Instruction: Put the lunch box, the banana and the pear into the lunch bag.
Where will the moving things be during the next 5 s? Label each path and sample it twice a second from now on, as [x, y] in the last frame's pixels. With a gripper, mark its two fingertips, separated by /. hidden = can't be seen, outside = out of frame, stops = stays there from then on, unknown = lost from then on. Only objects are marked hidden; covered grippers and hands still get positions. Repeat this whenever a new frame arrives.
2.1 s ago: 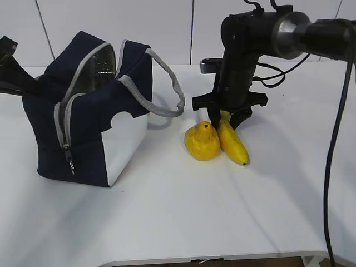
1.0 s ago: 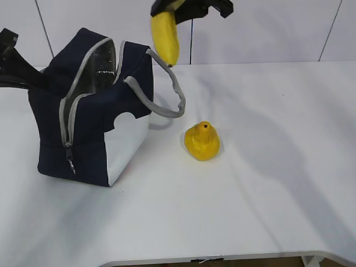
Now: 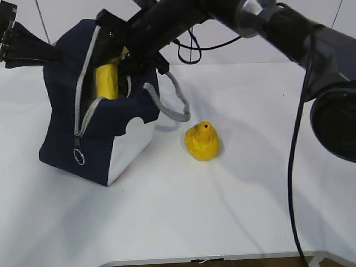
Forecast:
yellow banana: [108, 81] [95, 93] [94, 90] [94, 85] [94, 83] [93, 82] [93, 82] stops
navy and white lunch bag: [100, 104] [100, 104] [98, 104] [94, 105] [92, 106] [90, 106] [89, 107] [86, 108] stops
robot's left gripper: [59, 58]/[59, 58] [59, 58]/[59, 58] [58, 62]/[58, 61] [53, 67]/[53, 67] [47, 67]/[47, 67] [47, 69]/[47, 69] [46, 71]/[47, 71] [41, 82]/[41, 82] stops
robot's right gripper: [102, 61]/[116, 70] [89, 68]/[112, 81] [82, 52]/[110, 67] [91, 22]/[119, 33] [104, 16]/[132, 21] [132, 9]/[158, 5] [180, 41]/[205, 30] [197, 68]/[225, 59] [199, 106]/[226, 98] [197, 133]/[221, 124] [196, 139]/[221, 130]

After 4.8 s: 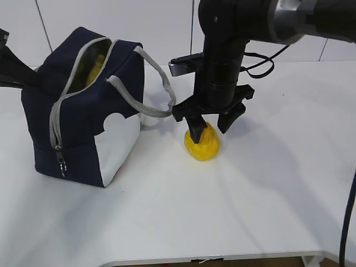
yellow banana: [93, 80] [93, 80] [93, 80] [93, 80] [93, 81] [93, 84] [92, 91] [94, 91] [96, 86] [98, 82] [98, 83]
yellow pear: [202, 141] [203, 141] [203, 141] [198, 118] [154, 75] [87, 32] [100, 65] [109, 94] [107, 96] [106, 98] [111, 95]
navy and white lunch bag: [85, 109] [85, 109] [85, 109] [85, 109] [88, 108] [93, 105] [97, 100] [98, 97] [96, 99] [94, 100] [94, 101]
robot's left gripper: [39, 84]/[39, 84] [39, 84]/[39, 84] [39, 84]/[39, 84] [39, 84]/[39, 84] [43, 79]/[44, 78] [51, 61]/[51, 60] [53, 52]/[53, 52] [53, 50]/[53, 50] [53, 54]/[53, 54] stops
robot's right gripper: [196, 138]/[221, 129] [199, 138]/[218, 131] [202, 137]/[215, 132] [194, 121]/[207, 117] [180, 49]/[196, 48] [99, 25]/[115, 33] [107, 60]/[121, 65] [102, 66]/[124, 73] [126, 40]/[151, 45] [132, 67]/[156, 71] [138, 78]/[144, 79]

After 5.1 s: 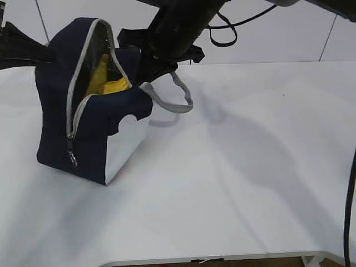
yellow banana: [97, 83] [117, 90] [139, 95] [163, 94] [163, 97] [162, 99] stops
yellow pear: [112, 95] [131, 91] [148, 88] hidden [173, 100] [170, 106] hidden hidden hidden hidden hidden
navy and white lunch bag: [93, 102] [117, 98] [142, 94] [168, 94] [166, 100] [164, 108] [162, 113] stops
robot's left gripper: [52, 59]/[52, 59] [57, 62]/[57, 62] [109, 61]/[110, 60] [132, 61]/[132, 61] [132, 65]/[132, 64] [130, 71]/[133, 65] [127, 76]/[135, 59] [118, 89]/[126, 77] [116, 93]/[123, 84] stops
robot's right gripper: [142, 79]/[144, 79] [156, 87]/[157, 86] [188, 53]/[188, 52] [206, 36]/[206, 36] [205, 42]/[207, 40] [196, 39]/[214, 31] [199, 23]/[220, 16] [191, 27]/[214, 26] [187, 58]/[209, 56] [191, 51]/[213, 49] [192, 65]/[213, 62]

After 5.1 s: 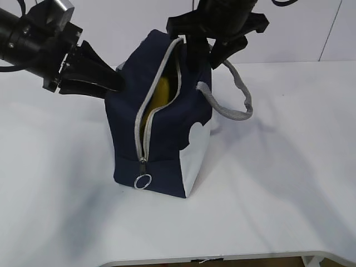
navy and white lunch bag: [160, 113] [169, 114] [170, 109] [172, 104] stops
robot's left gripper: [115, 95]/[121, 87] [134, 98]/[134, 98] [155, 77]/[155, 77] [152, 78]/[152, 78] [145, 83]/[151, 78] [144, 88]/[155, 78] [122, 73]/[133, 62] [81, 81]/[96, 77] [51, 55]/[66, 54] [15, 40]/[30, 39] outside
robot's right gripper: [192, 67]/[212, 64] [214, 63]/[215, 63] [210, 57]/[211, 56] [203, 52]/[204, 51] [190, 53]/[199, 46] [193, 38]/[210, 27] [205, 13]/[223, 2] outside outside outside outside

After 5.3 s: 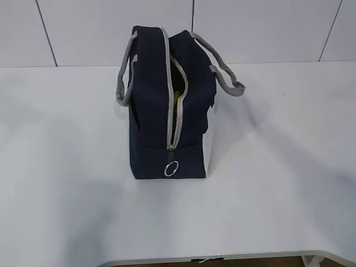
robot's right gripper: outside [282, 12]/[307, 5] [311, 59]/[334, 43] [297, 134]/[317, 110] [260, 142]/[279, 124] [215, 165]/[230, 144] [191, 179]/[207, 161] [172, 184]/[187, 167] [165, 187]/[180, 170] [164, 172]/[181, 159] [165, 175]/[181, 163]

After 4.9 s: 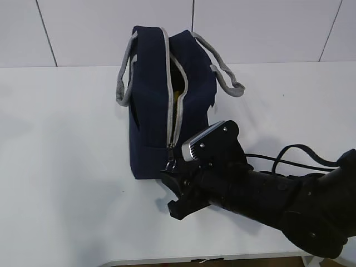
robot's right gripper: [165, 176]/[181, 163] [157, 178]/[173, 164] [156, 181]/[171, 167] [160, 176]/[169, 168] [165, 170]/[175, 164] [165, 170]/[175, 164] [165, 173]/[175, 167] [165, 172]/[175, 166] [157, 177]/[158, 177] [160, 175]/[161, 174] [161, 175]/[161, 174]

